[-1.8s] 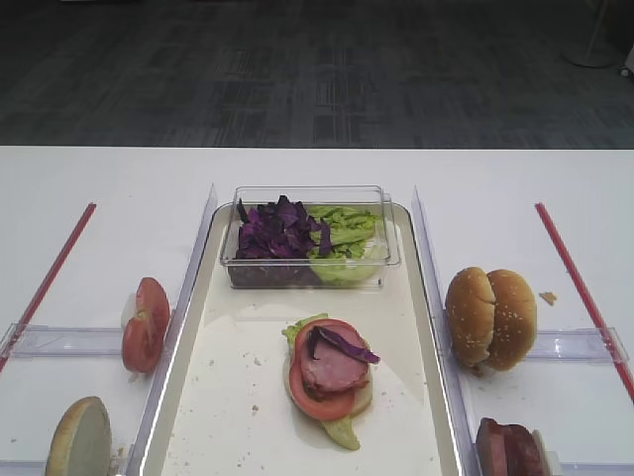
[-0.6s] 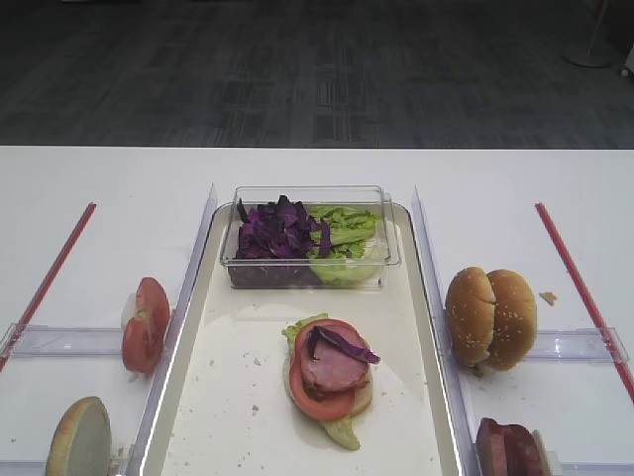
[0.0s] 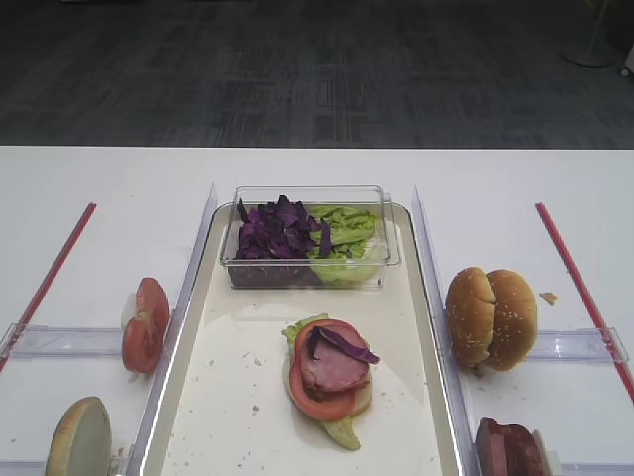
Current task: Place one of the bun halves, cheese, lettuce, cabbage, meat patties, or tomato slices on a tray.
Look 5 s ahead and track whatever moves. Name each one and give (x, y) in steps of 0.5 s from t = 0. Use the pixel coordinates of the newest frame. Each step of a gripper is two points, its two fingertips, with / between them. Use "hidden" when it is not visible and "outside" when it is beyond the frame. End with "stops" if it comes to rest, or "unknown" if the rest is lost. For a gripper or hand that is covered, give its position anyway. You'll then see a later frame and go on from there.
robot's right gripper: outside outside outside outside outside outside (622, 256)/outside (495, 247)/(580, 247) (434, 280)/(515, 279) (412, 281)/(489, 281) (408, 295)/(483, 293)

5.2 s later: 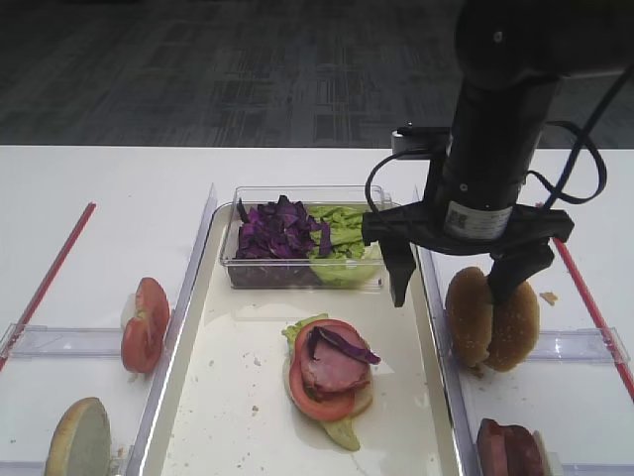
sesame bun top half: (470, 316) (467, 316) (466, 316) (466, 316) (465, 316) (465, 315) (467, 302) (466, 286) (461, 279) (412, 272) (386, 266)
robot's right gripper: (406, 301)/(480, 299) (401, 312)/(469, 310) (407, 316)/(464, 314) (426, 320)/(473, 315) (442, 319)/(468, 316) (447, 318)/(466, 316) (450, 297)/(468, 294) (450, 285)/(470, 283) (446, 272)/(466, 271) (391, 265)/(411, 267) (366, 254)/(385, 257)

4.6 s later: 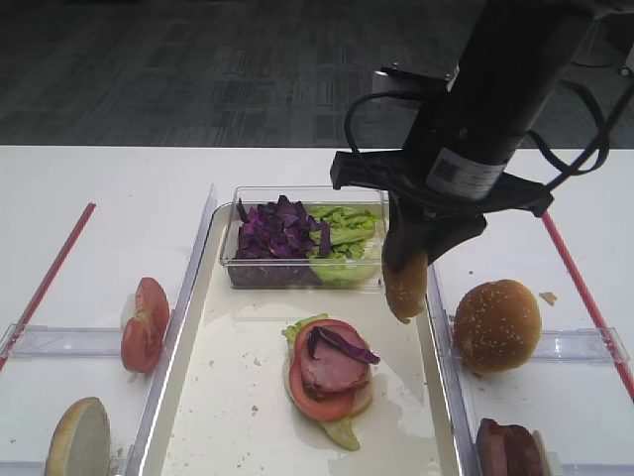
sesame bun top half: (405, 272) (384, 265) (362, 259) (347, 255) (350, 254) (343, 259) (342, 287) (340, 305) (334, 322) (331, 337) (329, 343)
robot's right gripper: (389, 265)/(408, 266) (362, 251)/(380, 255) (361, 235)/(377, 244) (345, 243)/(357, 256) (349, 235)/(358, 249) (344, 232)/(352, 246) (347, 279)/(354, 293) (347, 284)/(355, 297) (327, 321)/(335, 333) (334, 324)/(343, 335) (333, 340)/(343, 352)

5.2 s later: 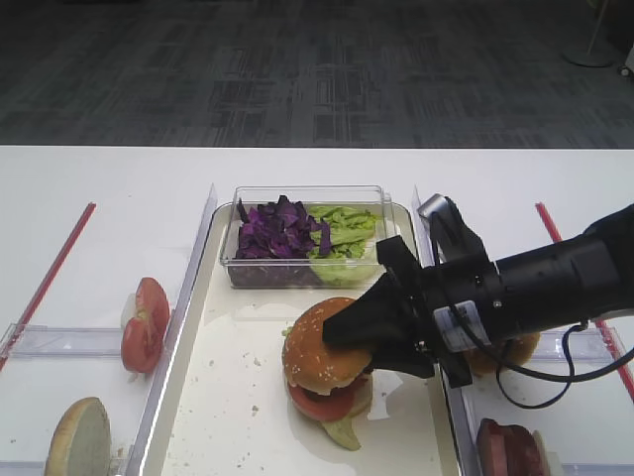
sesame bun top half: (328, 344) (333, 342) (335, 345) (337, 348) stops
robot's right gripper: (327, 333)/(343, 354) (328, 322)/(347, 346) (353, 314)/(372, 338) (383, 298)/(402, 322) (380, 287)/(397, 313) (380, 200)/(398, 229) (384, 96)/(402, 134) (419, 149)/(446, 176) (573, 252)/(617, 254) outside (625, 247)/outside

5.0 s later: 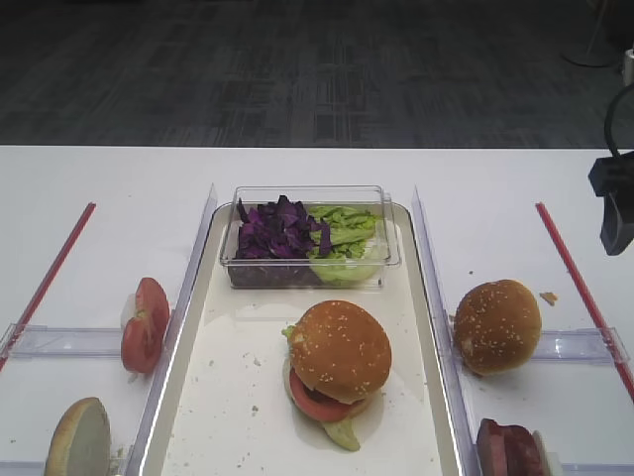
robot's right gripper: (626, 247)/outside outside outside outside outside outside stops

